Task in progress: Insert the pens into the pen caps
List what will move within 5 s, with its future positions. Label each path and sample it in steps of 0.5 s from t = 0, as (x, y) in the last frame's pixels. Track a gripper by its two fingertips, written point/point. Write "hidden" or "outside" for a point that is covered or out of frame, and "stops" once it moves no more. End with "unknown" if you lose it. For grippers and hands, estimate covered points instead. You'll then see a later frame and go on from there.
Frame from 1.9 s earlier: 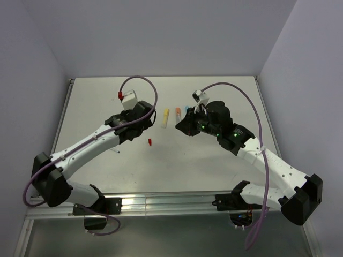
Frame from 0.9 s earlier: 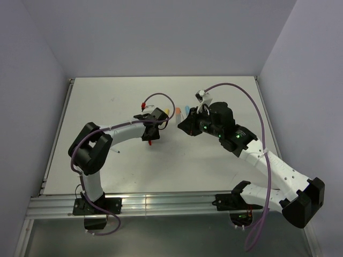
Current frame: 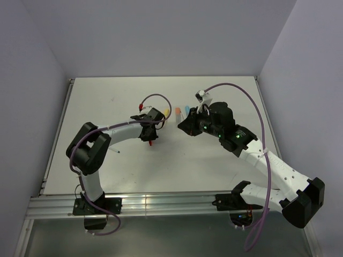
red pen cap: (150, 142) (158, 106) (159, 94) (161, 93) (162, 93) (163, 94) (165, 95) (168, 96) (171, 98) (176, 103) (180, 107)
white pen with red tip: (184, 121) (179, 120) (175, 112) (171, 110) (170, 109) (170, 109) (170, 109) (172, 109) (175, 110) (179, 114) (183, 118)
robot's left gripper: (149, 138)/(151, 138) (157, 85)/(158, 84) (160, 84)/(161, 84) (161, 86)/(161, 86) (162, 85)/(162, 85) (163, 86)/(163, 86) (165, 88)/(165, 88) (167, 89)/(167, 89) (171, 92)/(171, 92) (175, 96)/(175, 96) (181, 100)/(181, 101)
robot's right gripper: (179, 125)/(180, 125) (173, 127)/(173, 127) (168, 116)/(168, 116) (164, 115)/(164, 114) (163, 114)/(164, 114) (163, 114)/(163, 114) (163, 114)/(163, 114) (164, 113)/(164, 113) (169, 113)/(169, 113) (173, 117)/(173, 117) (176, 121)/(177, 121)

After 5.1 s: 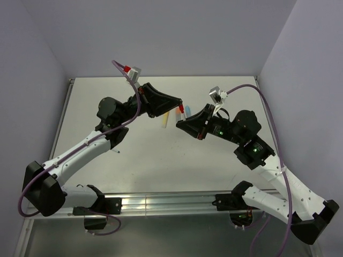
red pen cap: (181, 108) (187, 109) (193, 113) (191, 116) (189, 119) (189, 121) (188, 123) (188, 124) (187, 126) (185, 129) (183, 125)
white pen with red tip: (184, 119) (189, 122) (191, 126) (190, 129) (189, 132) (189, 134) (190, 135) (190, 136) (189, 138) (187, 141) (184, 138)
robot's left gripper: (181, 101)/(181, 102) (189, 103)/(189, 104) (196, 107)/(196, 108) (192, 111)/(192, 112) (190, 115)/(191, 115) (190, 117)/(191, 118) (189, 119)/(190, 119) (188, 120)/(189, 120) (187, 122)/(188, 122) (187, 125)/(188, 126) (189, 128)/(189, 128)
robot's right gripper: (177, 122)/(177, 122) (181, 123)/(181, 123) (182, 127)/(182, 126) (182, 130)/(182, 130) (181, 134)/(181, 133) (182, 135)/(182, 135) (182, 137)/(183, 136) (183, 137)/(183, 137) (182, 140)/(183, 139) (179, 144)/(179, 144) (177, 139)/(178, 136)

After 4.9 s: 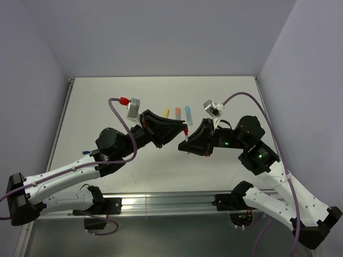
red pen cap: (185, 130) (171, 106) (153, 105) (151, 112) stops
white pen with red tip: (187, 142) (172, 118) (153, 114) (151, 120) stops
white pen with blue tip: hidden (111, 149) (111, 149) (111, 149) (111, 149) (111, 149) (111, 149) (111, 149) (111, 149) (120, 143) (147, 124)
robot's left gripper: (187, 125)/(188, 126) (172, 100)/(173, 100) (151, 102)/(152, 102) (150, 109)/(151, 109) (144, 110)/(151, 109) (108, 127)/(113, 123) (102, 141)/(106, 137) (106, 147)/(110, 143) (107, 148)/(108, 146) (110, 146)/(110, 146) (144, 117)/(144, 117)
robot's right gripper: (178, 145)/(178, 144) (177, 126)/(182, 120) (186, 117)/(196, 112) (187, 116)/(197, 111) (187, 115)/(198, 111) (182, 121)/(192, 117) (178, 127)/(188, 123) (179, 129)/(188, 125) (179, 129)/(188, 126) (178, 129)/(187, 126) (166, 130)/(173, 127)

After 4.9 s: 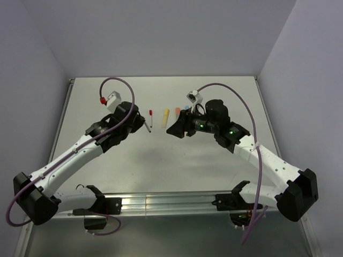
white pen with blue tip: (146, 124) (156, 123) (165, 121) (168, 120) (171, 119) (178, 116) (180, 119) (179, 119) stops
robot's left gripper: (142, 118)/(142, 118) (156, 118)/(156, 118) (163, 114)/(163, 114) (167, 114)/(167, 114) (156, 115)/(165, 109) (78, 130)/(83, 119) (77, 153)/(81, 144) (84, 152)/(86, 145) (84, 154)/(86, 147) (83, 156)/(85, 151) (84, 155)/(84, 154)
robot's right gripper: (167, 131)/(174, 127) (162, 125)/(168, 123) (160, 124)/(165, 123) (163, 124)/(164, 124) (165, 123)/(165, 123) (172, 120)/(173, 120) (174, 122)/(175, 121) (173, 123)/(174, 123) stops

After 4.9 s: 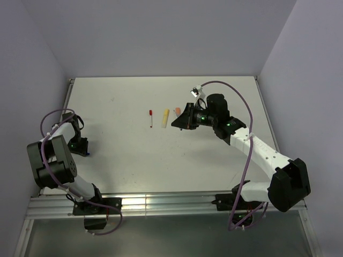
white pen with blue tip: (177, 120) (178, 121) (173, 121) (164, 123) (164, 121) (165, 119) stops
blue pen cap: (86, 154) (91, 134) (132, 101) (151, 97) (156, 100) (158, 101) (160, 103) stops
robot's left gripper: (84, 156)/(85, 153) (87, 145)/(87, 145) (138, 91)/(138, 91) (153, 97)/(153, 97) (155, 97)/(155, 97) (159, 100)/(159, 100) (160, 101)/(160, 101) stops
robot's right gripper: (172, 124)/(173, 124) (173, 125)/(173, 125) (167, 124)/(167, 124) (157, 127)/(157, 127) (157, 125)/(157, 124) (158, 123)/(158, 123) stops

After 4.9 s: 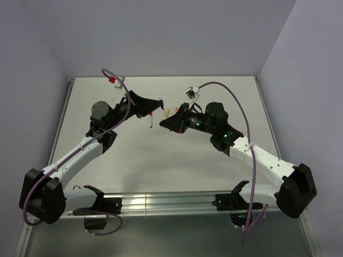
white pen with blue tip: (167, 119) (168, 120) (170, 120) (175, 125) (181, 131) (185, 137) (186, 138) (187, 136) (187, 134) (183, 136) (181, 140)
blue pen cap: (161, 103) (164, 105) (166, 106) (172, 112) (177, 119) (182, 125) (183, 126) (182, 124) (181, 122) (179, 125) (177, 128)
robot's left gripper: (162, 102)/(162, 102) (162, 102)/(162, 102) (164, 104)/(164, 104) (173, 112)/(173, 112) (179, 119)/(179, 119) (185, 127)/(185, 127) (186, 127)/(186, 128) (185, 125)/(185, 125) (185, 123)/(185, 123) (181, 128)/(181, 128) (180, 131)/(180, 131)
robot's right gripper: (160, 122)/(161, 122) (160, 122)/(161, 122) (162, 122)/(162, 121) (168, 127)/(168, 127) (173, 132)/(173, 132) (175, 140)/(175, 139) (178, 140)/(178, 139) (178, 137)/(179, 136) (178, 134)/(179, 134) (176, 140)/(176, 139) (173, 144)/(173, 143)

